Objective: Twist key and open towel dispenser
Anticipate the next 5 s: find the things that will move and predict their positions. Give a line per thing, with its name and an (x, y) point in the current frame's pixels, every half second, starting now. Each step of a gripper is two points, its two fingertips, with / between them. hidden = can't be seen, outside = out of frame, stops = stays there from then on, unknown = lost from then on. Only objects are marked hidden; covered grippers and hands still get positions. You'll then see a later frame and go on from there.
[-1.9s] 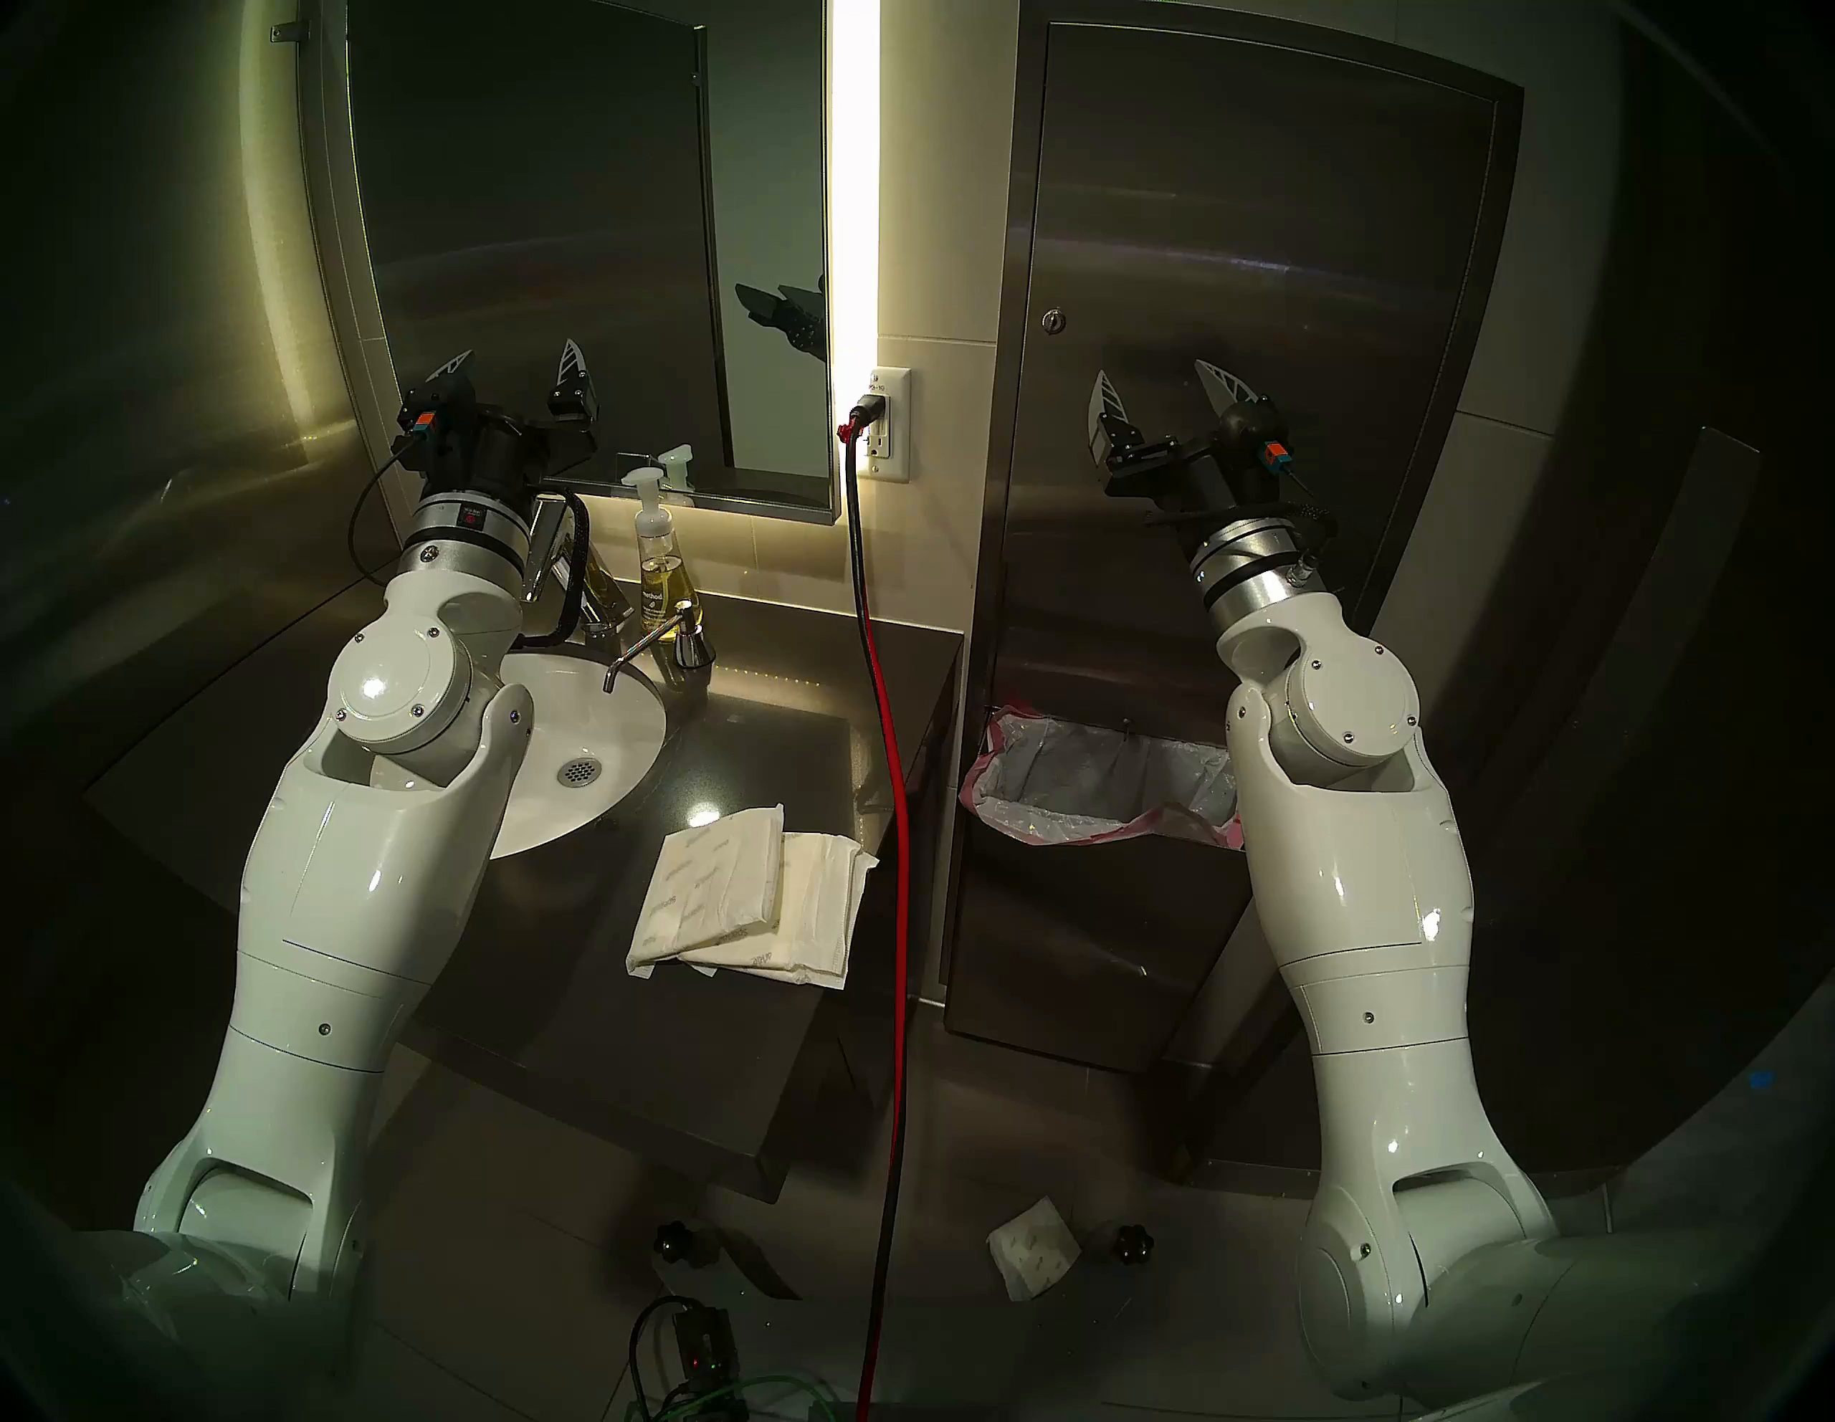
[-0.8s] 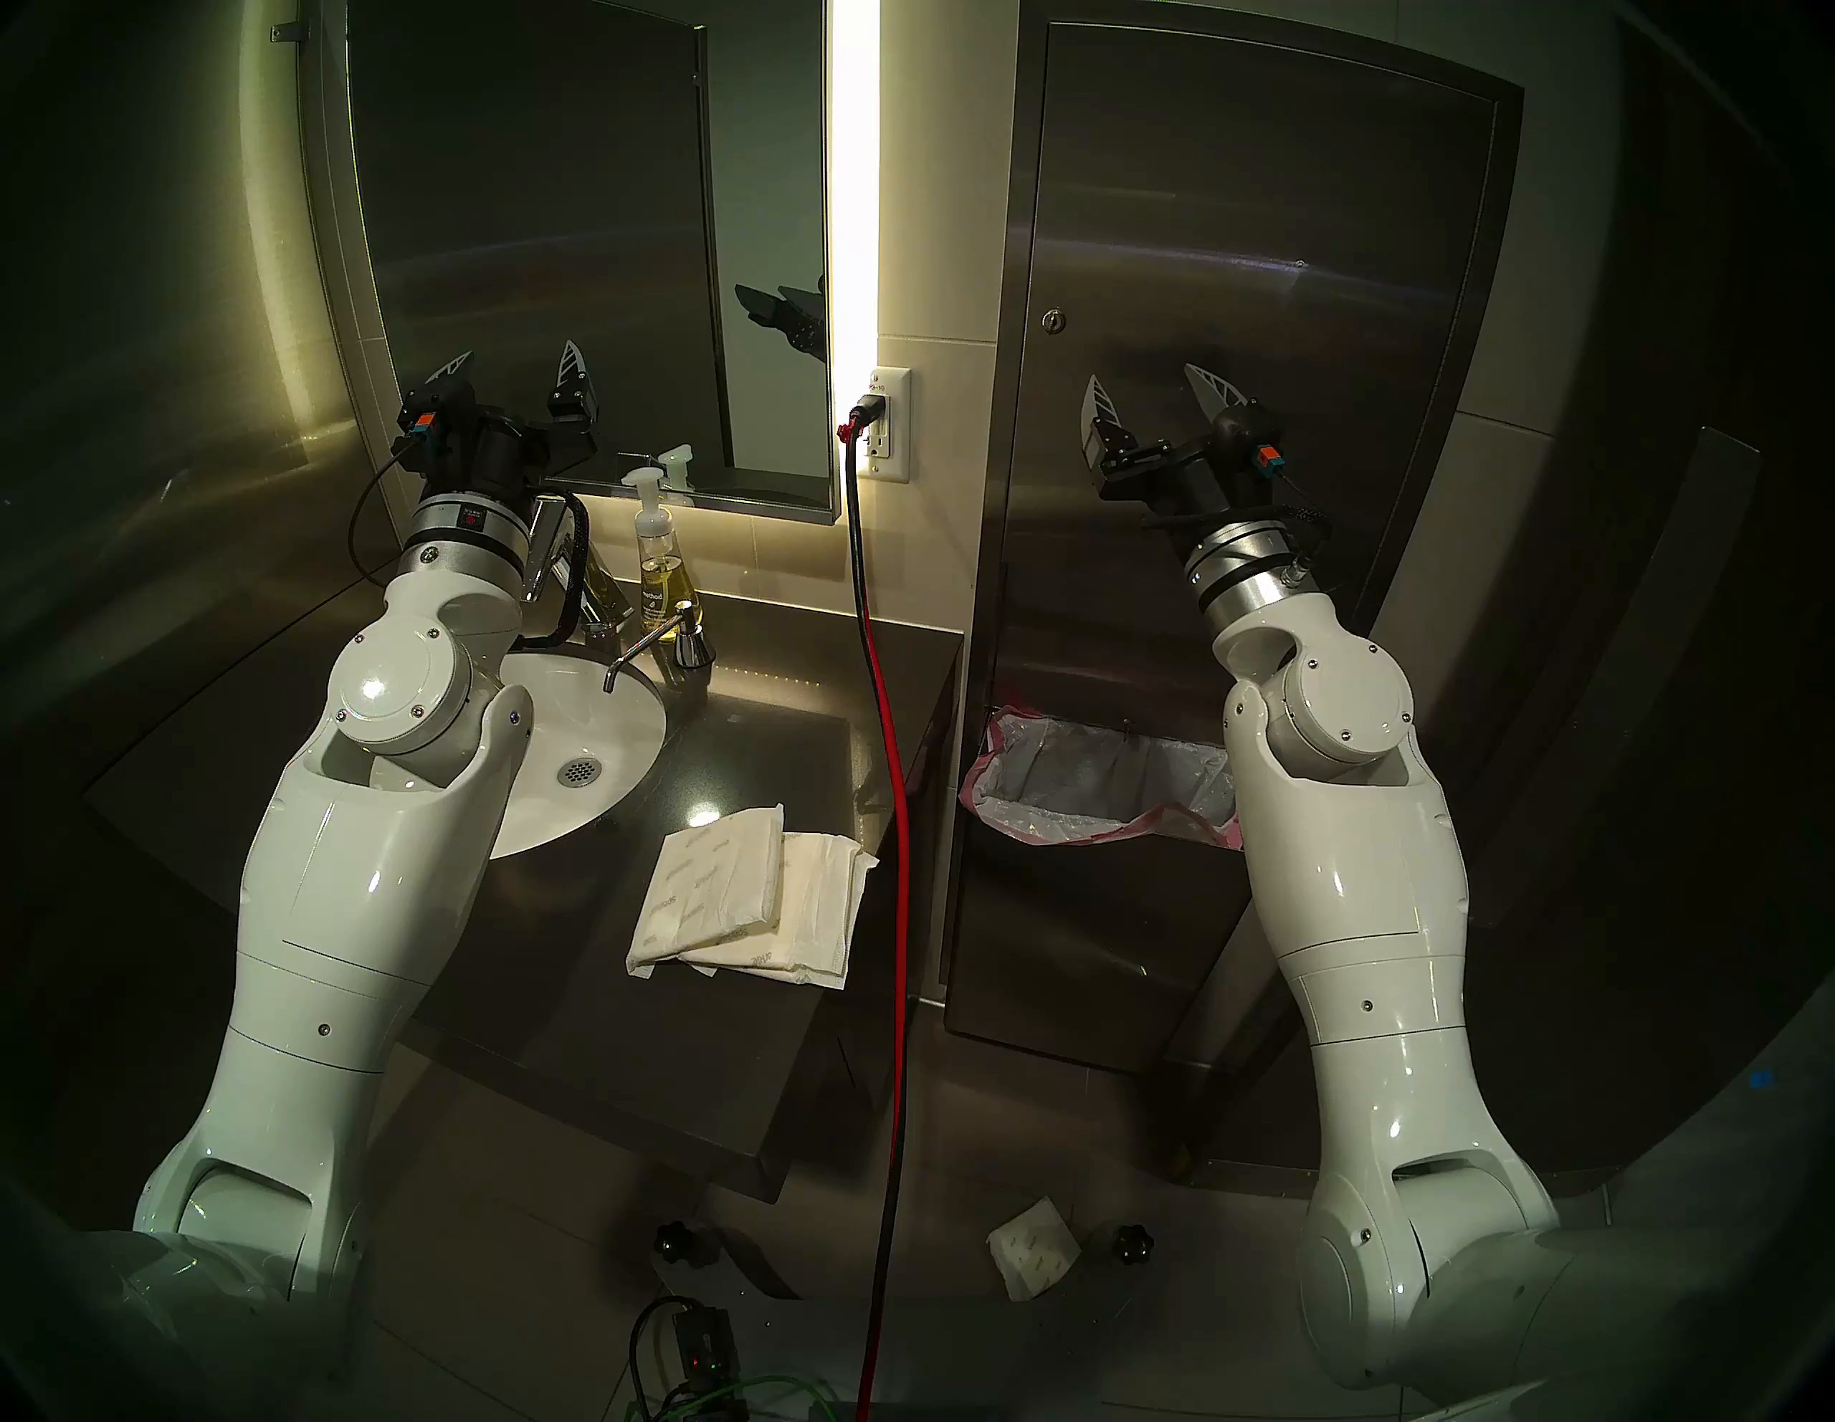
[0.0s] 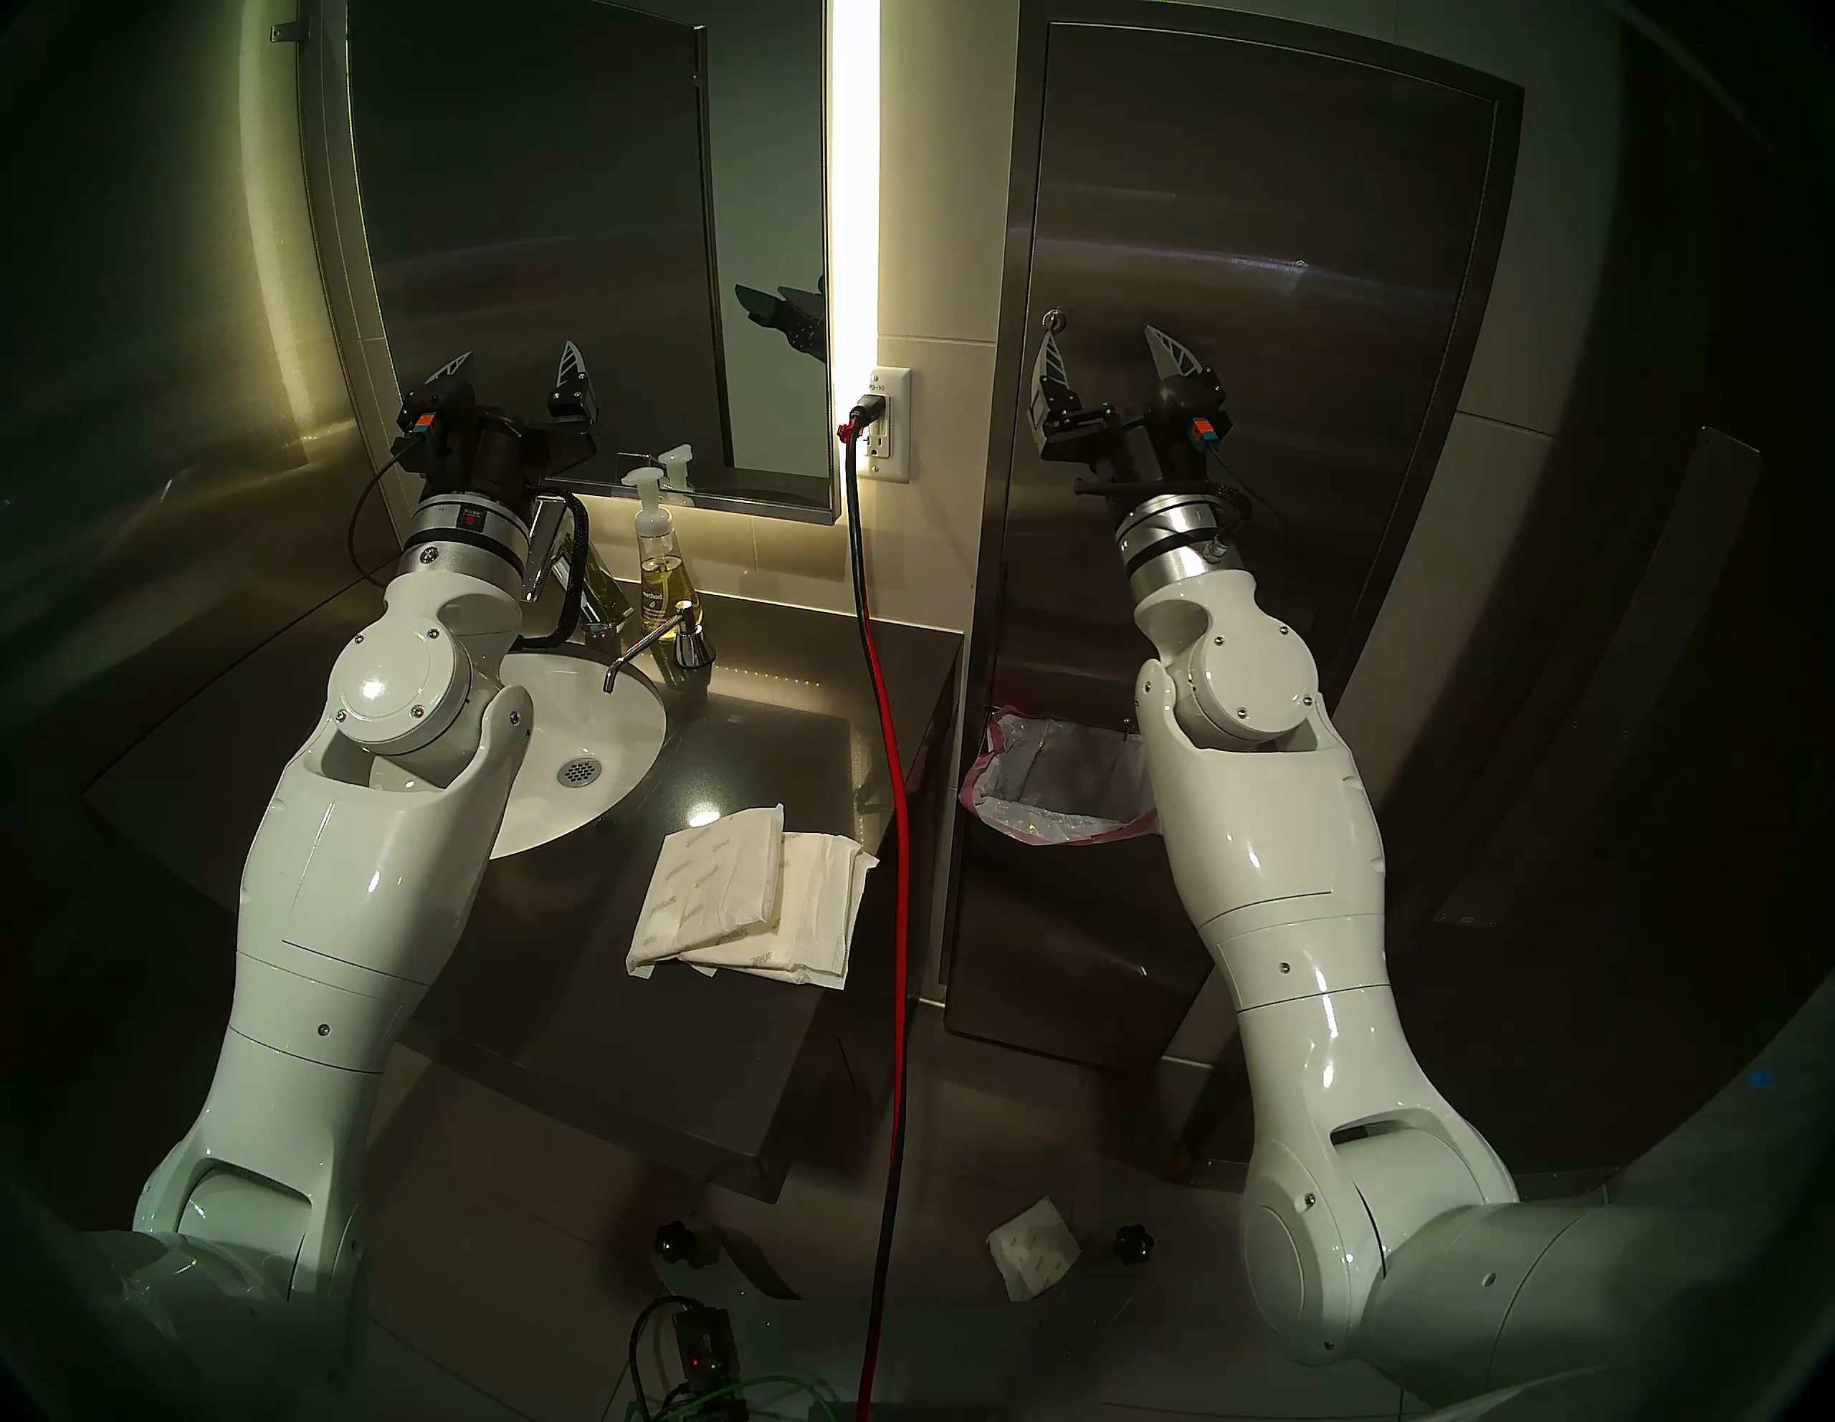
robot's right gripper: (1159, 369)/(1066, 375) (1143, 354)/(1047, 350) (1104, 361)/(1010, 359) (1100, 354)/(1008, 352) (1093, 350)/(1003, 349) (1059, 337)/(1021, 337) (1081, 354)/(1032, 352) (1081, 331)/(993, 325) (1051, 331)/(1015, 329) (1074, 363)/(1015, 360) (1061, 366)/(1030, 364)

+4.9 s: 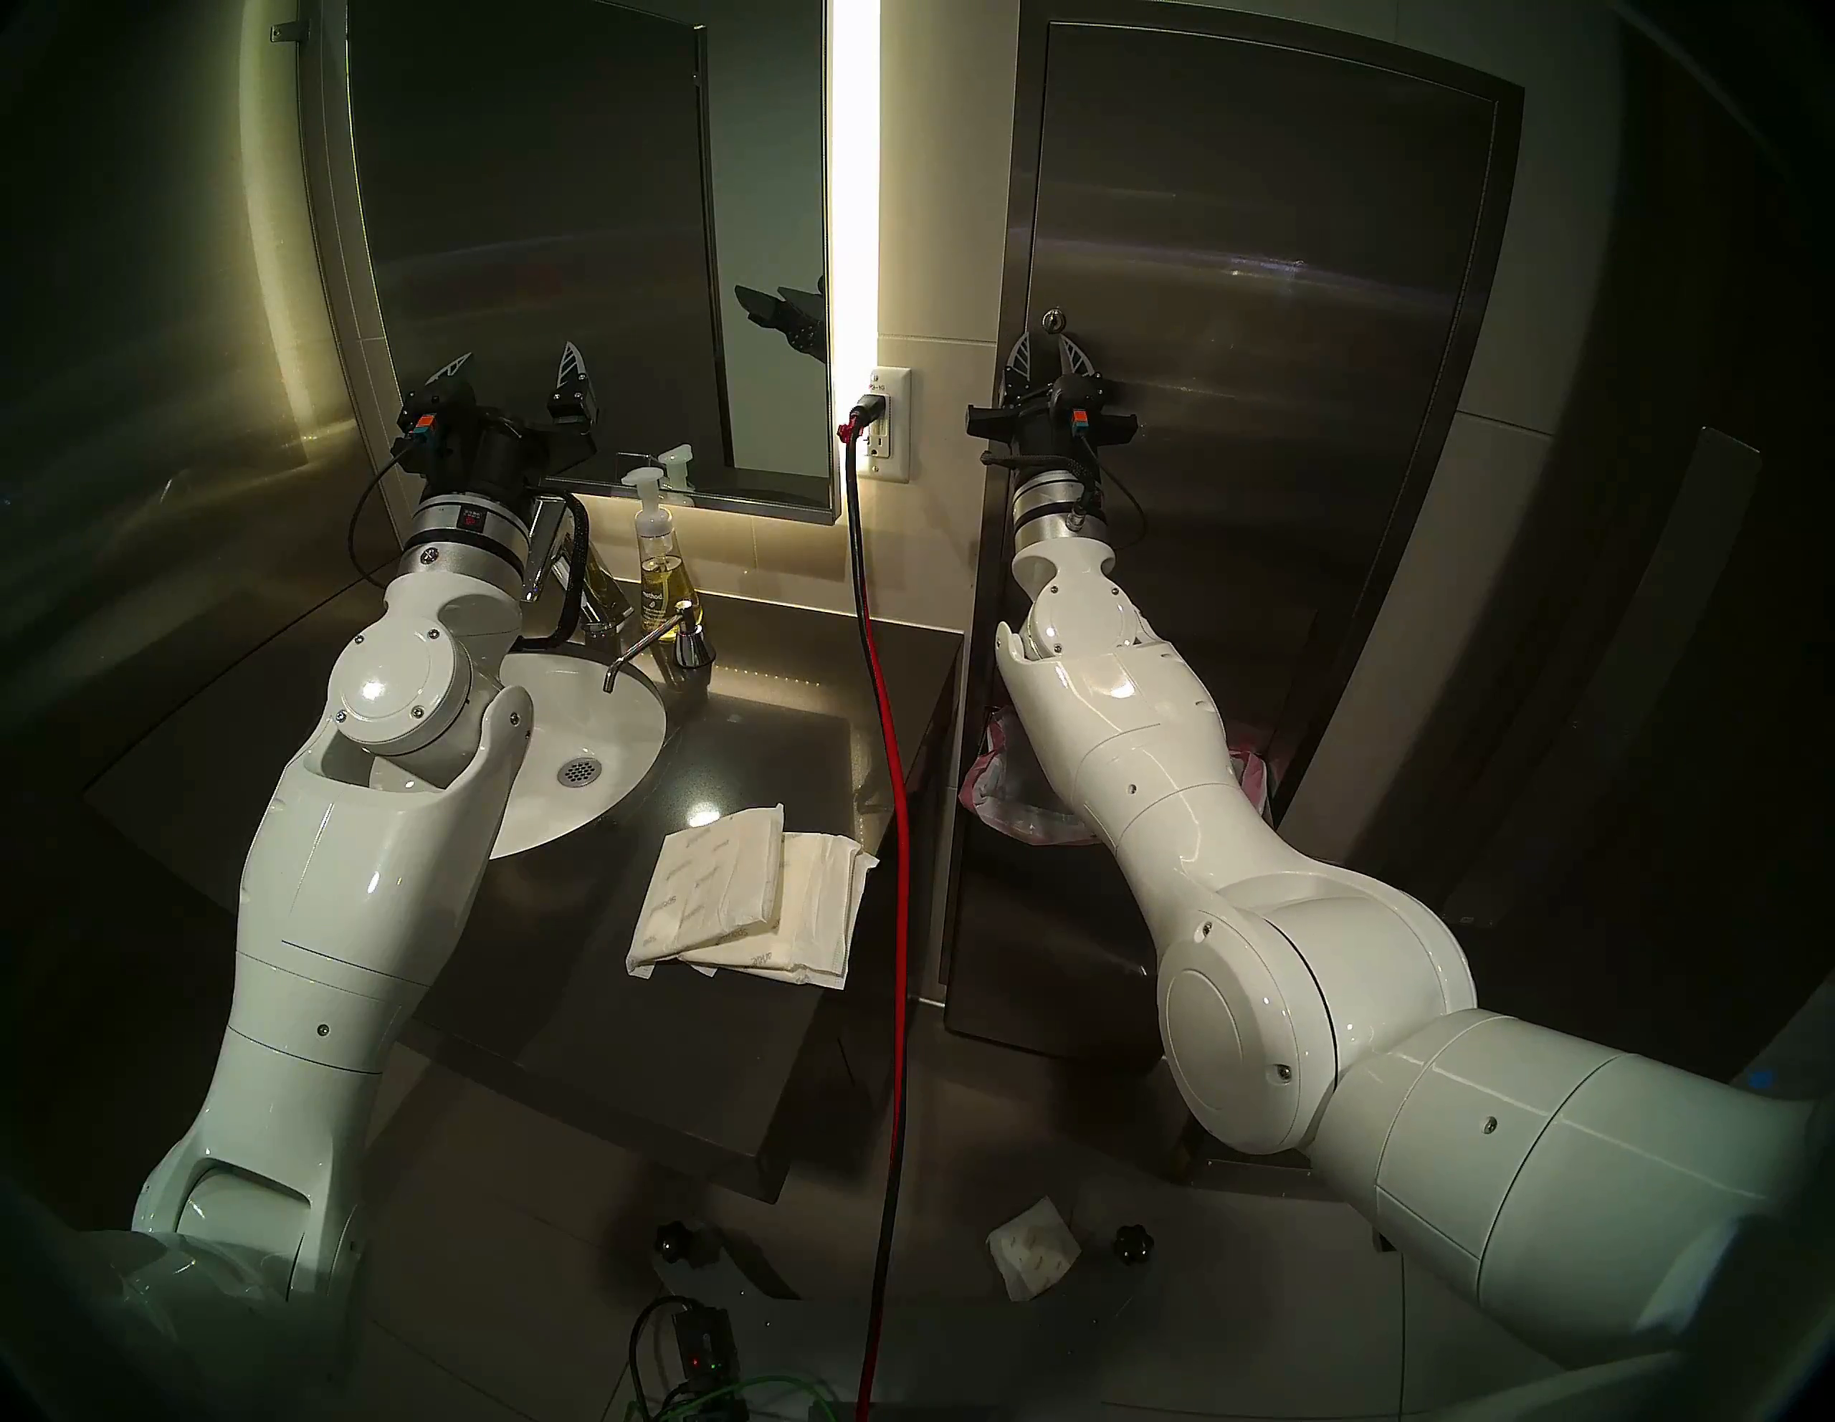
robot's right gripper: (1062, 370)/(1030, 368) (1064, 347)/(1028, 344) (1051, 331)/(1049, 330) (1071, 358)/(1026, 354) (1081, 349)/(1050, 345) (1062, 343)/(1060, 343) (1082, 344)/(1069, 342) (1091, 351)/(1057, 346) (1080, 353)/(1031, 348) (1072, 355)/(1040, 352) (1080, 356)/(1049, 351)

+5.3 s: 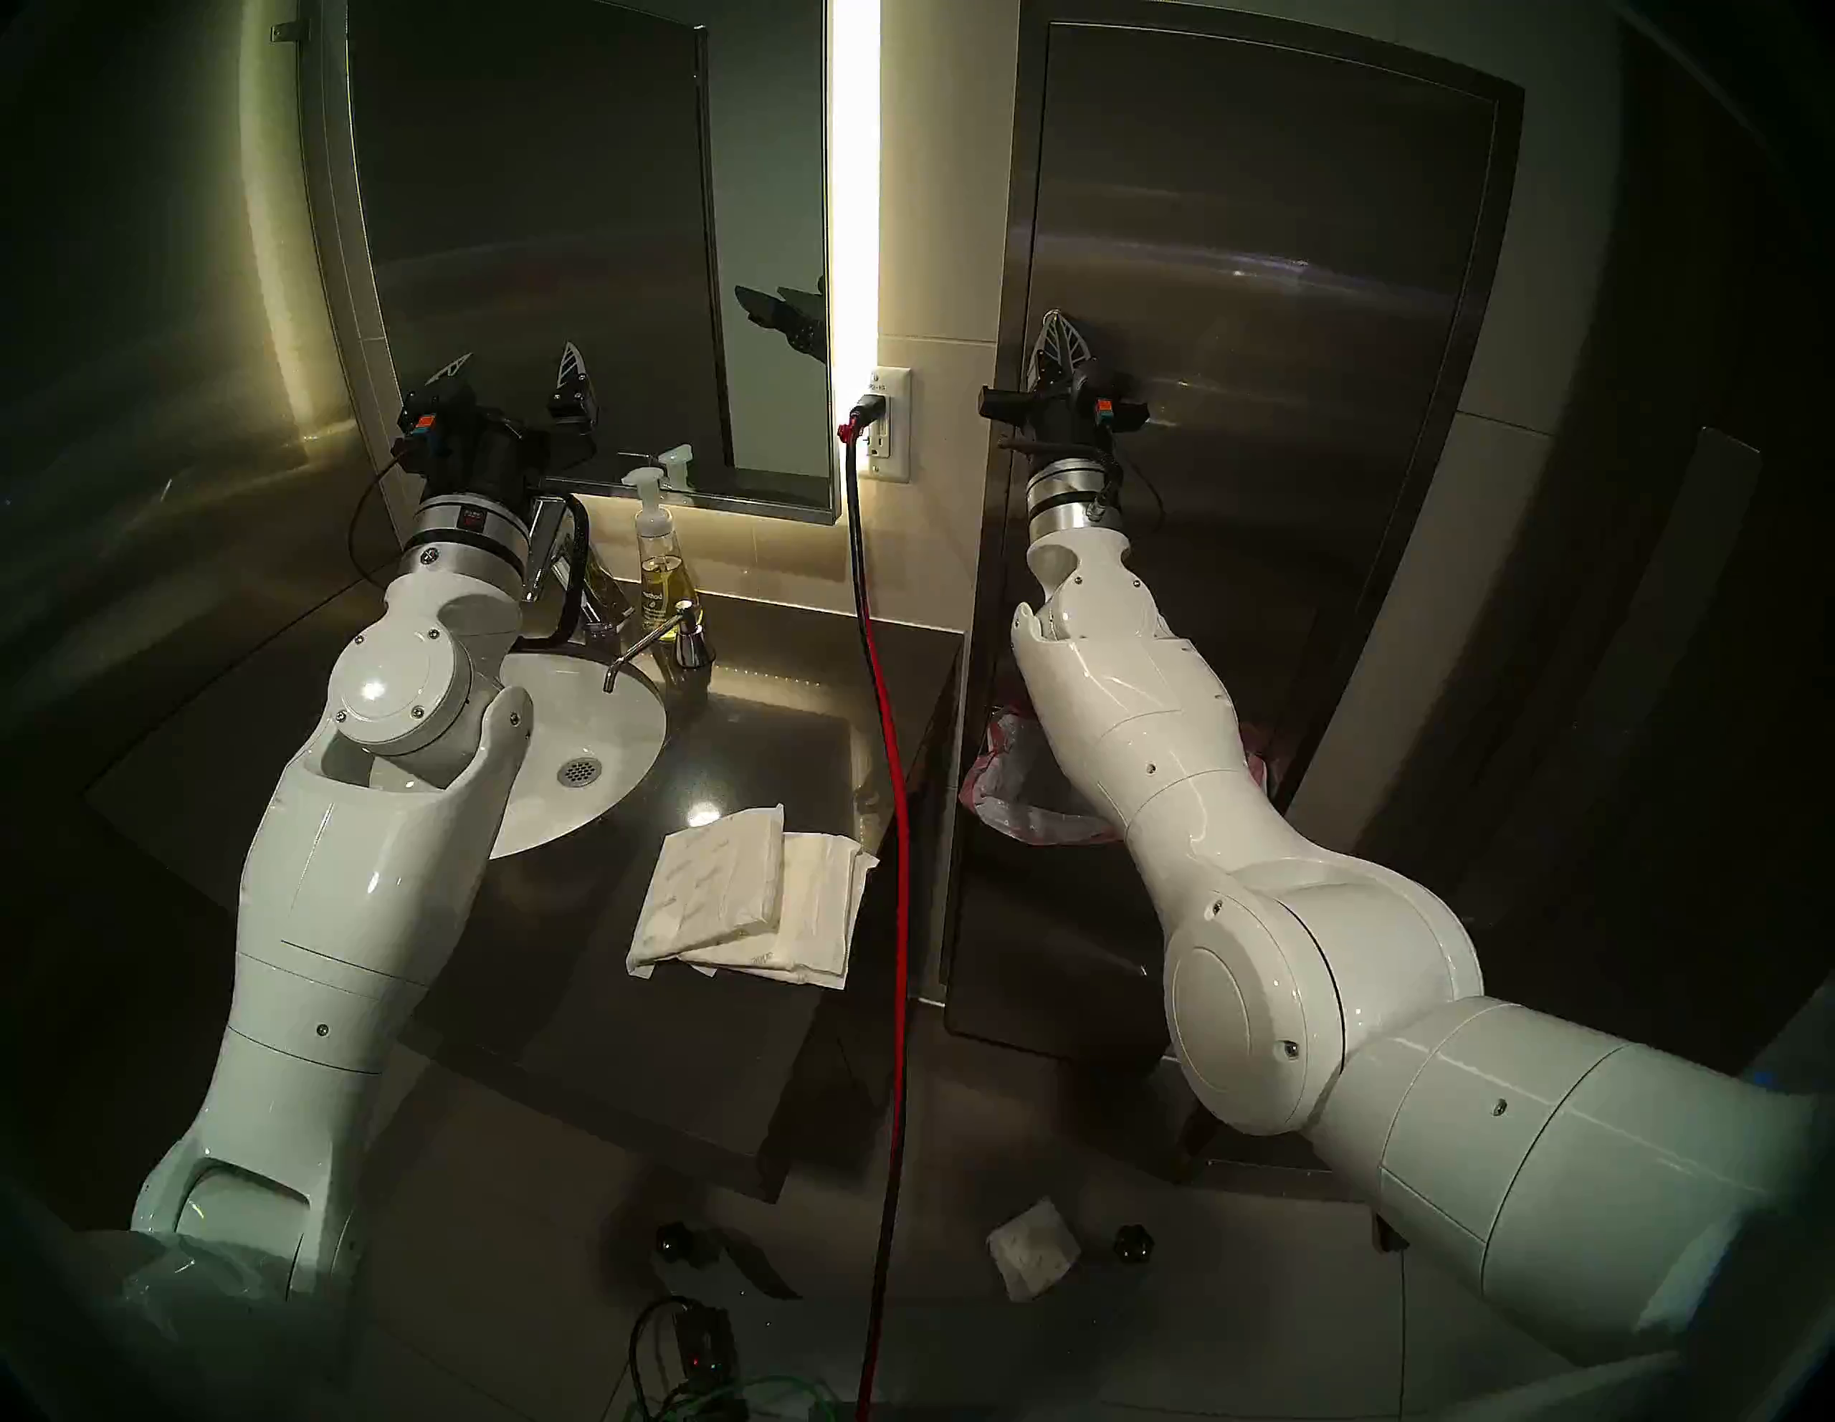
stainless steel dispenser door: (1219, 378) (1219, 378) (1222, 373) (1227, 366) (1237, 363) (1254, 361) (1283, 361) (1324, 368) stops
small brass key: (1052, 324) (1052, 324) (1060, 328) (1071, 334) (1092, 347) (1134, 365) (1189, 385) (1265, 409) (1276, 413) (1260, 410) (1259, 410)
robot's right gripper: (1076, 354)/(1046, 351) (1060, 349)/(1058, 349) (1067, 361)/(1065, 361) (1090, 375)/(1088, 375) (1126, 386)/(1123, 387) (1175, 403)/(1172, 404) (1241, 423)/(1238, 425) (1332, 445)/(1329, 447) (1555, 434)/(1551, 435) (1674, 454)/(1580, 478) (1535, 433)/(1412, 459)

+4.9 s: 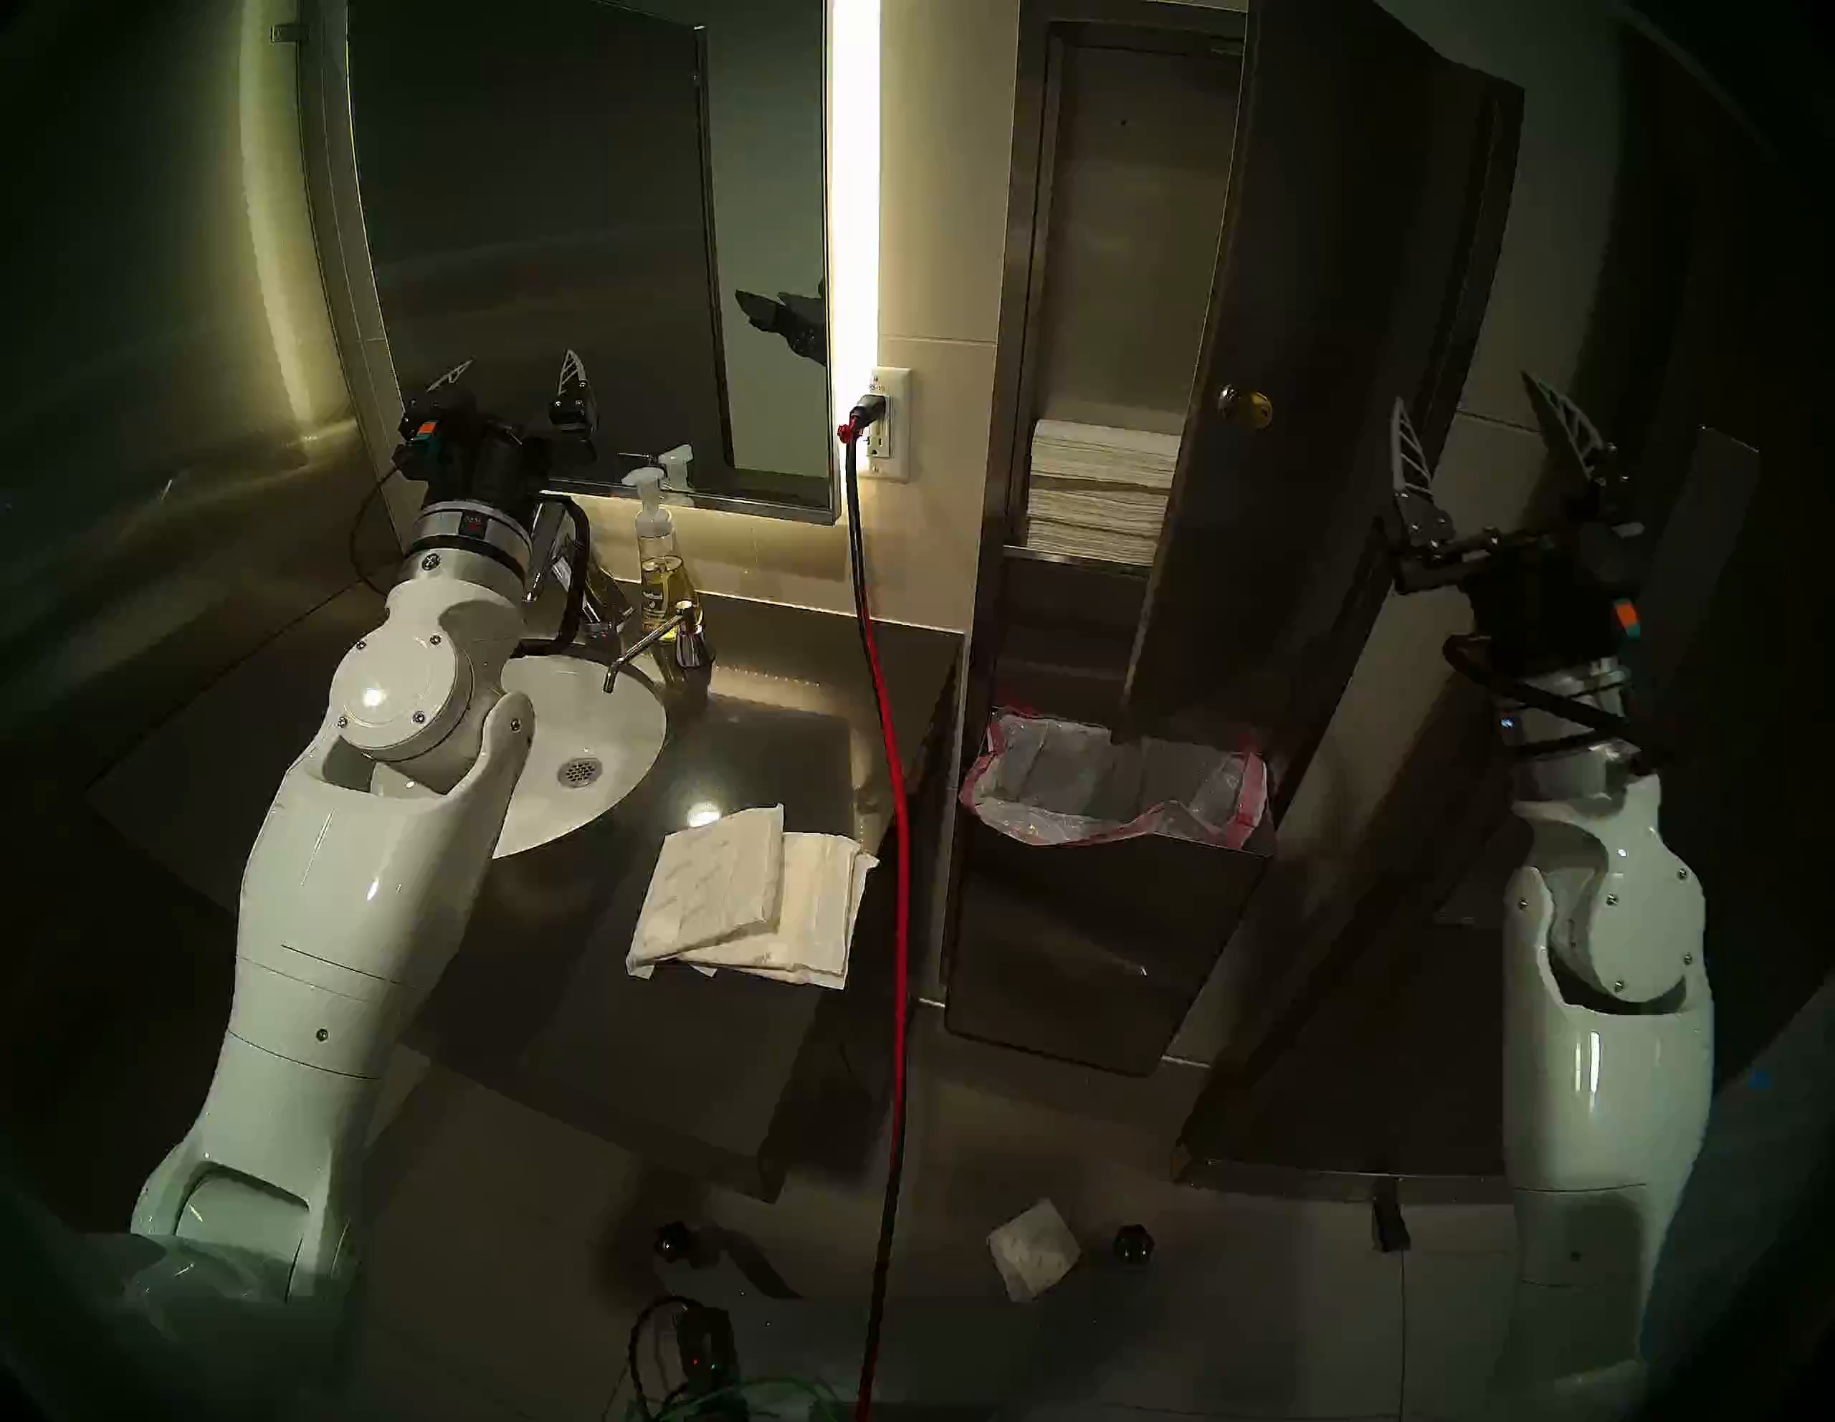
robot's left gripper: (459, 396)/(559, 388) (462, 396)/(562, 387) (462, 395)/(562, 386) (463, 395)/(563, 386) (464, 395)/(563, 386) (450, 379)/(552, 372) (557, 318)/(661, 344) (623, 333)/(716, 368) (681, 343)/(733, 365) (722, 377)/(726, 379) (757, 401)/(760, 403)
robot's right gripper: (1557, 437)/(1433, 467) (1577, 453)/(1465, 446) (1628, 544)/(1522, 551) (1601, 581)/(1494, 601) stops

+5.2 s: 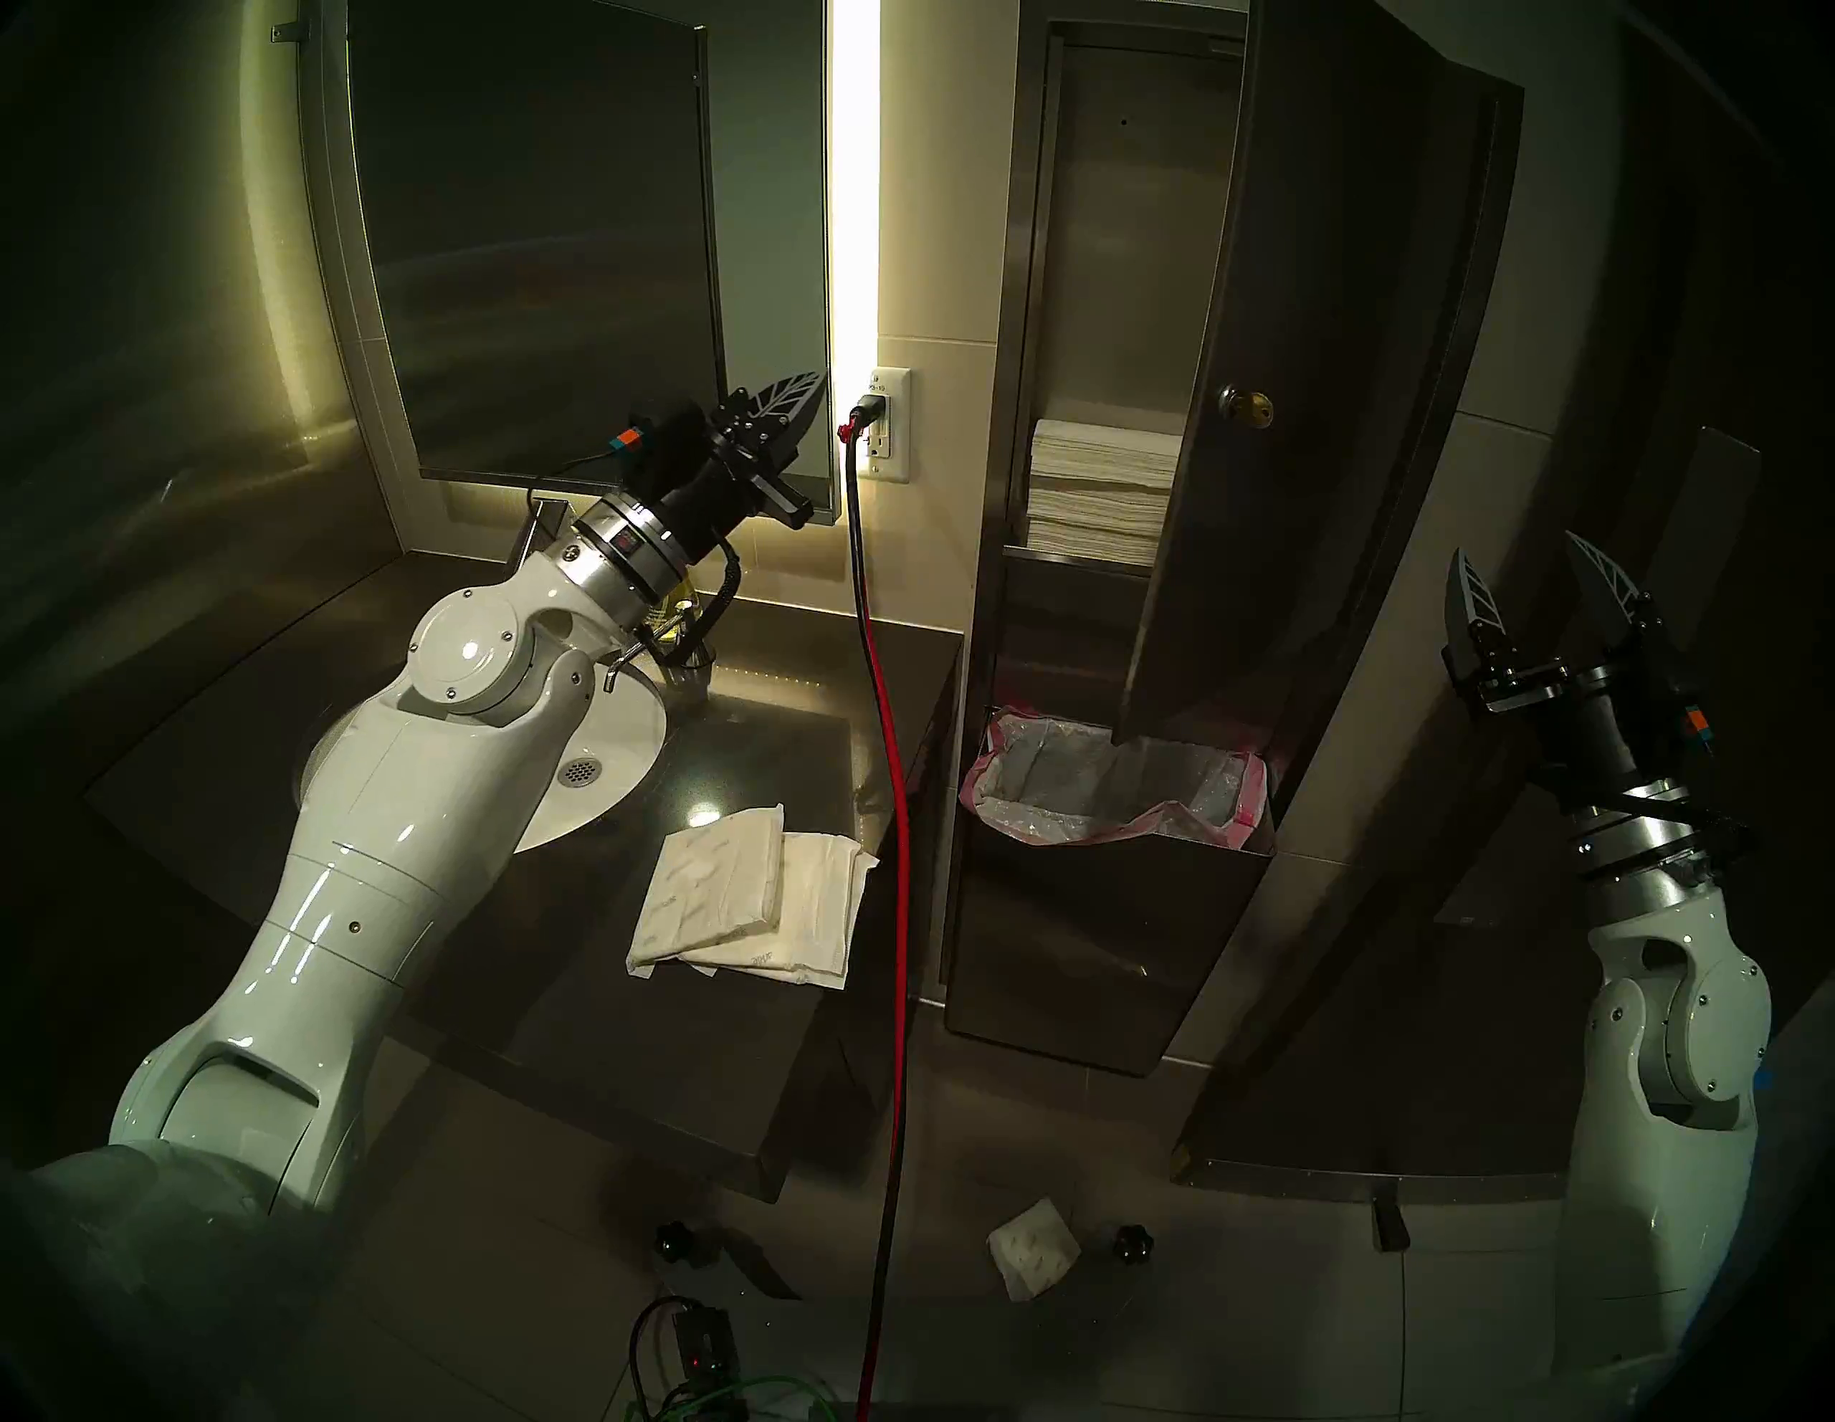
stainless steel dispenser door: (1319, 367) (1319, 367) (1319, 367) (1319, 367) (1319, 367) (1319, 367) (1319, 367) (1336, 372) (1356, 377) (1375, 383) (1357, 378)
small brass key: (1259, 410) (1259, 410) (1259, 410) (1259, 410) (1259, 410) (1259, 410) (1259, 410) (1297, 420) (1337, 430) (1366, 440) (1335, 431)
robot's left gripper: (784, 405)/(787, 408) (887, 405)/(890, 408) (891, 372)/(893, 374) (984, 411)/(987, 413) (1040, 413)/(1043, 416) (1121, 466)/(1124, 469) (1054, 409)/(1056, 410) (1097, 386)/(1100, 387) (1179, 427)/(1181, 430) (1176, 413)/(1179, 416) (1159, 405)/(1162, 408)

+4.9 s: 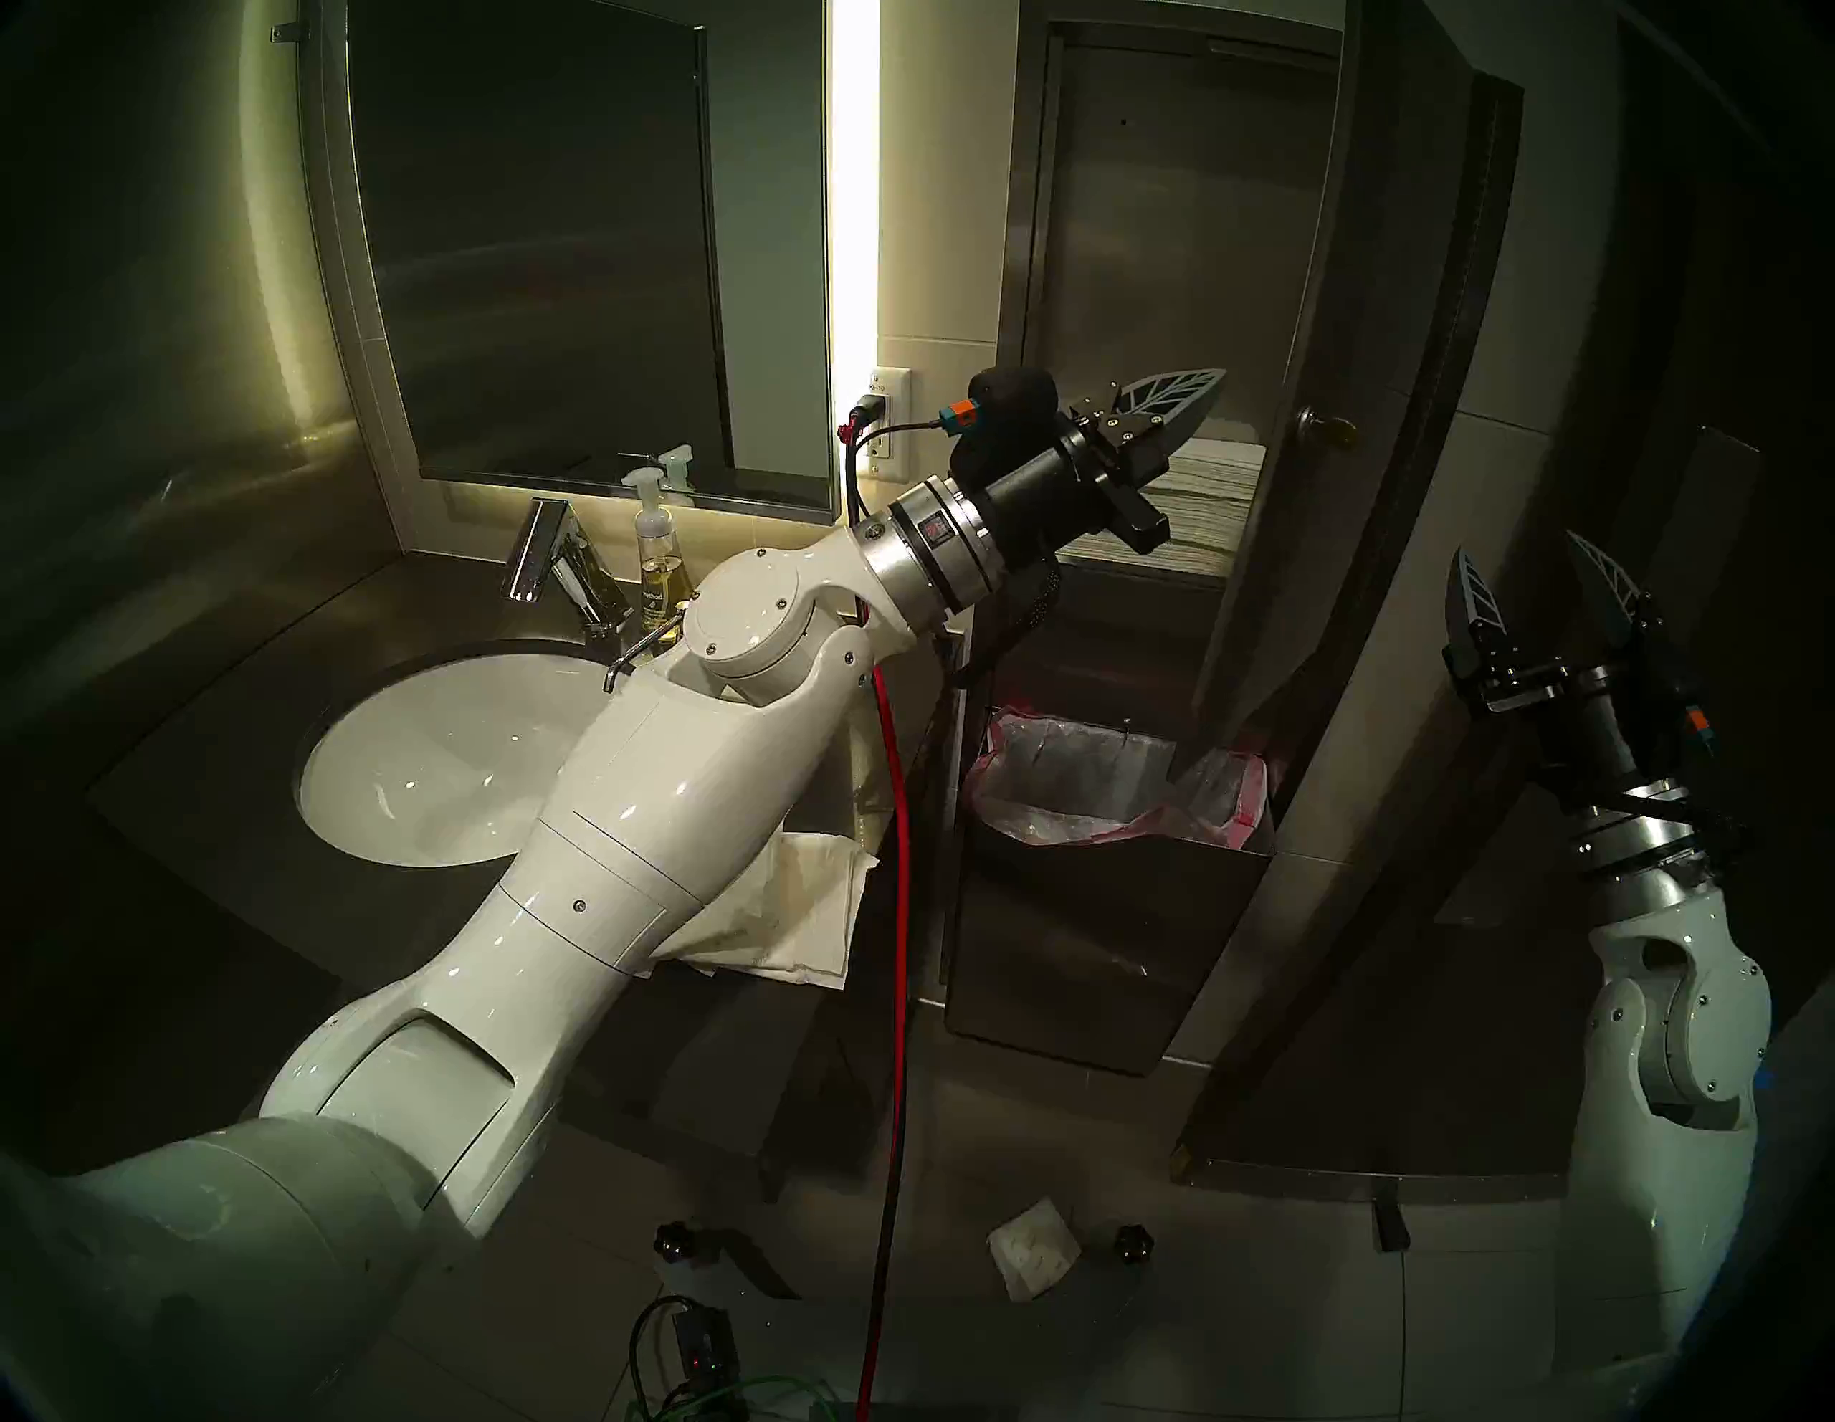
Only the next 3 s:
robot's left gripper: (1165, 409)/(1168, 411) (1011, 374)/(1015, 375) (843, 329)/(847, 329) (807, 357)/(826, 358) (806, 352)/(826, 354) (778, 356)/(847, 360) (765, 370)/(856, 376)

